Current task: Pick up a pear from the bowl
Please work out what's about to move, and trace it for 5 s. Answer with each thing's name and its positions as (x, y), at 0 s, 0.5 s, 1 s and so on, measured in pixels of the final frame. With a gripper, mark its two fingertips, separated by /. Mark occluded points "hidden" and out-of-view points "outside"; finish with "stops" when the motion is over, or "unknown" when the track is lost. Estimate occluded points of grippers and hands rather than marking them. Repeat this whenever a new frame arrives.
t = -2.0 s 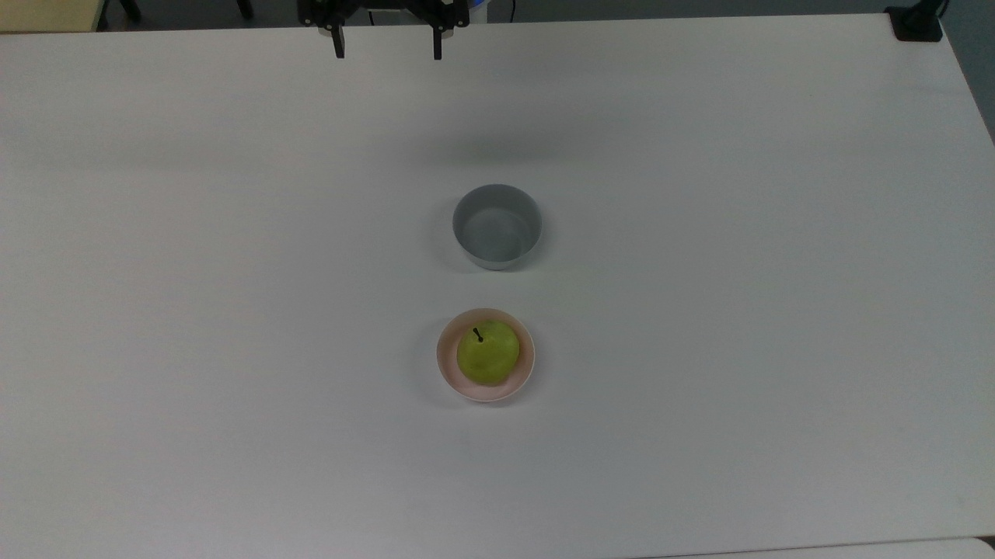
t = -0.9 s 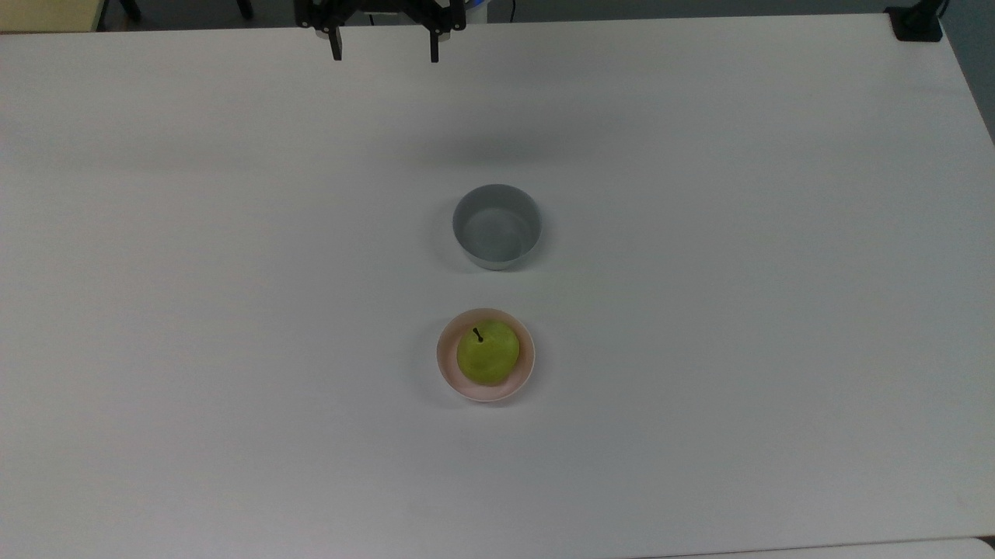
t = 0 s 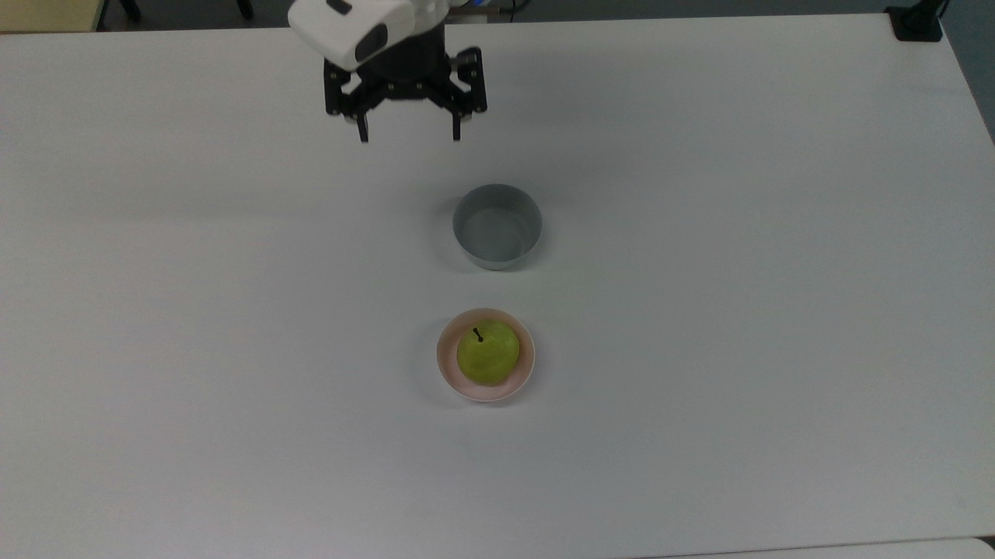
gripper: (368, 134)/(451, 133) (394, 232)/(473, 228) (422, 296)/(499, 294) (439, 321)/(513, 317) (450, 338)/(523, 333) (452, 344)/(521, 339) (453, 352)/(518, 347) (452, 354)/(515, 348) (459, 356)/(512, 351) stops

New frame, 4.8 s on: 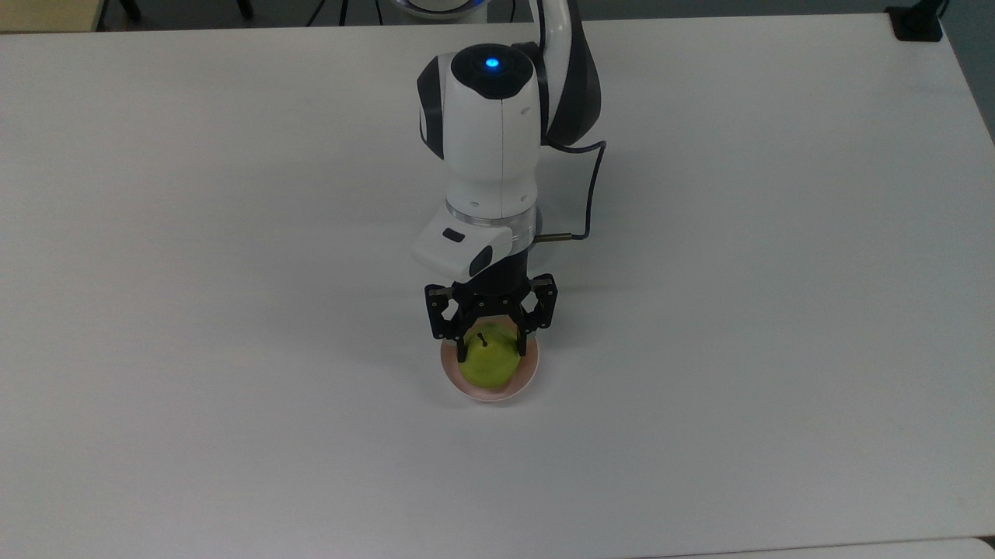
green apple-shaped fruit: (490, 356) (484, 341) (455, 339) (368, 341) (322, 360) (317, 380) (318, 394) stops
gripper: (464, 357)/(519, 351) (459, 339)/(517, 337) (425, 336)/(484, 337) (331, 335)/(390, 339) (284, 351)/(342, 355) (289, 376)/(345, 380) (288, 380)/(348, 383) (288, 380)/(349, 383) (277, 377)/(343, 382) (286, 329)/(361, 335) (321, 217)/(408, 222)

